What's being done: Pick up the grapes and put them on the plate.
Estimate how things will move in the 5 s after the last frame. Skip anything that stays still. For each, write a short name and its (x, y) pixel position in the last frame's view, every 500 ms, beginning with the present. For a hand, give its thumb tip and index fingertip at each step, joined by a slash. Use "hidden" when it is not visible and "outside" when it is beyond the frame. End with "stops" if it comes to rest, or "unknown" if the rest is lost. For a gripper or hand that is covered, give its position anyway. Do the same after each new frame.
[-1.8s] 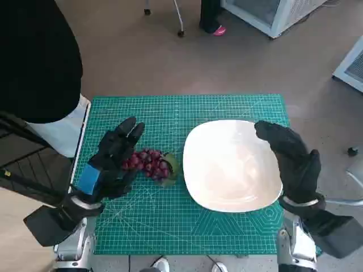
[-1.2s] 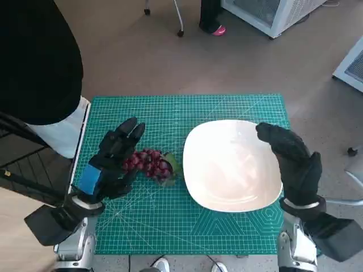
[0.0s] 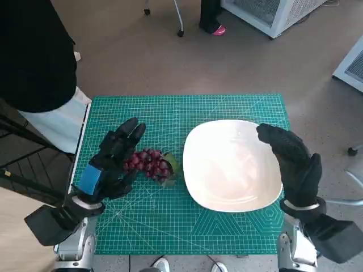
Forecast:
bunch of red grapes: (148, 165) (148, 165) (148, 165) (148, 165) (148, 165) (148, 165) (148, 164) (150, 162) (152, 160) (153, 158) (153, 156)
left black-gloved robot hand: (136, 172)/(143, 125) (141, 174)/(138, 122) (145, 178)/(140, 122) (148, 184)/(151, 128) (150, 190)/(162, 134) (155, 186)/(165, 135) (159, 180)/(168, 135) (161, 173)/(170, 137) (162, 169)/(171, 138) (163, 166)/(171, 139) (163, 164)/(171, 137)

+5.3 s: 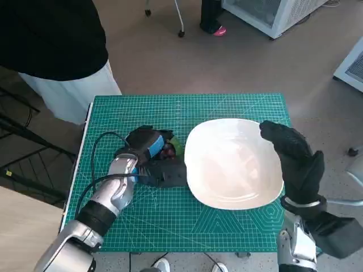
bunch of red grapes: (153, 155) (153, 156) (151, 156) (149, 158) (144, 156) (140, 153) (136, 150) (142, 149) (164, 150) (183, 151) (198, 152)
left black-gloved robot hand: (163, 163)/(171, 137) (161, 164)/(170, 137) (159, 164)/(168, 137) (157, 165)/(167, 139) (152, 164)/(162, 137) (149, 162)/(158, 132) (145, 161)/(154, 127) (152, 161)/(162, 124) (174, 162)/(187, 125) (193, 162)/(209, 127) (208, 162)/(226, 129)
right black-gloved robot hand: (319, 152)/(262, 126) (320, 152)/(263, 126) (320, 151)/(262, 126) (319, 151)/(262, 126) (319, 152)/(261, 126) (319, 151)/(261, 126) (319, 151)/(261, 125) (320, 151)/(262, 125) (323, 151)/(264, 125) (326, 151)/(266, 125) (331, 153)/(270, 125)

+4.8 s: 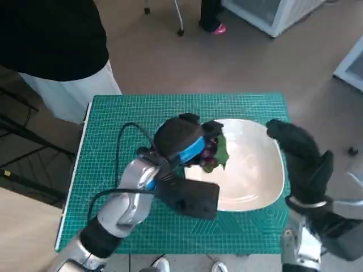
bunch of red grapes: (192, 151) (206, 152) (214, 156) (219, 158) (223, 160) (229, 167) stops
left black-gloved robot hand: (202, 162)/(220, 128) (216, 163)/(235, 130) (223, 164)/(244, 135) (227, 166)/(249, 137) (229, 168)/(250, 138) (229, 176)/(259, 147) (227, 177)/(261, 139) (222, 163)/(248, 116) (199, 141)/(200, 83) (169, 146)/(172, 92) (146, 158)/(151, 103)
right black-gloved robot hand: (329, 152)/(268, 125) (333, 155)/(273, 126) (336, 156)/(276, 126) (337, 157)/(277, 126) (338, 157)/(278, 126) (338, 157)/(278, 126) (337, 157)/(277, 126) (339, 157)/(278, 126) (337, 156)/(277, 125) (334, 152)/(273, 122) (331, 151)/(271, 122)

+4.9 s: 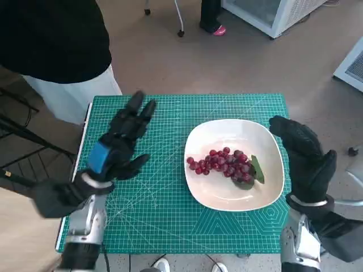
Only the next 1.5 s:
left black-gloved robot hand: (148, 156)/(154, 102) (136, 162)/(140, 107) (133, 163)/(137, 109) (130, 165)/(134, 112)

